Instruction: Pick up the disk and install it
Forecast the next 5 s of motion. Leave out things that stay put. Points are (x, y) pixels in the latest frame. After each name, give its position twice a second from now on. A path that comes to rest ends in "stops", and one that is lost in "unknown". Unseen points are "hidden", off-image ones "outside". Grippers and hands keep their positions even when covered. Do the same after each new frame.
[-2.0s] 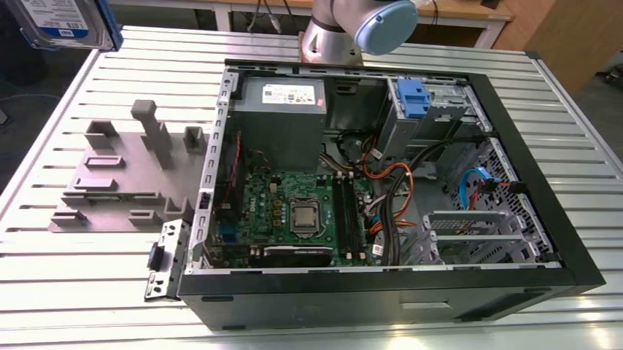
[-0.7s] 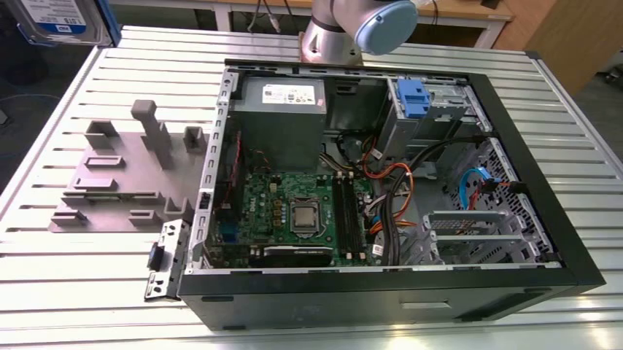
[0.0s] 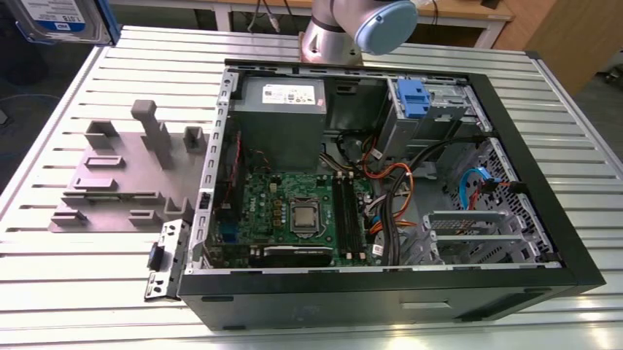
hard disk in blue caddy: (61, 19) (62, 19) (63, 20) (63, 20) (64, 20) (64, 20) (66, 20) (69, 20) (73, 20) (76, 20) (80, 20)

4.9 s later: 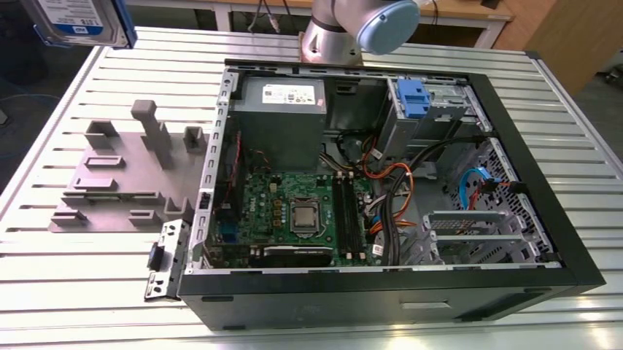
hard disk in blue caddy: (79, 20) (82, 20) (86, 21) (89, 21) (91, 21) (94, 21) (96, 21) (97, 21) (99, 21) stops

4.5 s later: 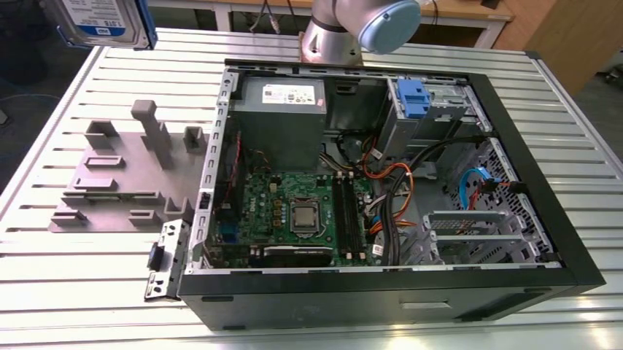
hard disk in blue caddy: (102, 21) (103, 22) (104, 22) (105, 22) (104, 23) (103, 24) (103, 24) (106, 24) (109, 24) (112, 24) (114, 24)

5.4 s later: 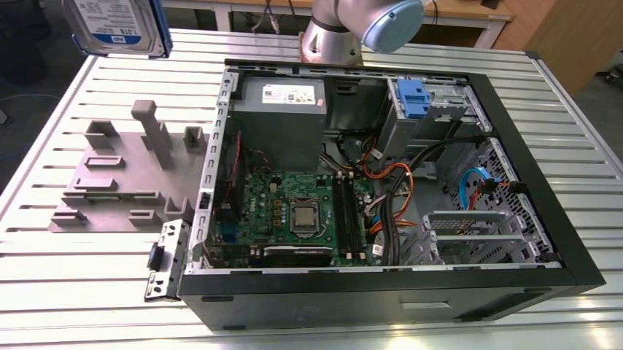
hard disk in blue caddy: (117, 24) (121, 25) (125, 25) (128, 25) (131, 25) (133, 25) (135, 25) (137, 25) (140, 25) (143, 25) (146, 25)

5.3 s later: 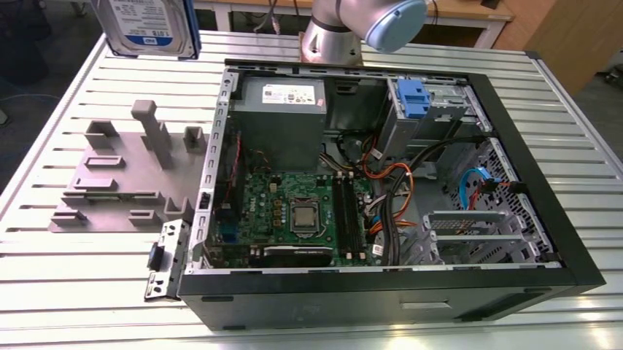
hard disk in blue caddy: (148, 25) (152, 25) (156, 25) (160, 25) (164, 25) (167, 25) (171, 26) (175, 26) (179, 26) (182, 26) (185, 26)

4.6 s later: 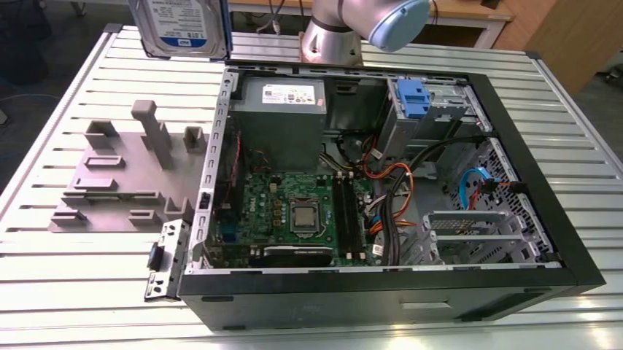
hard disk in blue caddy: (183, 26) (186, 26) (189, 26) (192, 26) (195, 26) (198, 26) (201, 26) (205, 26) (208, 26) (211, 26) (214, 26)

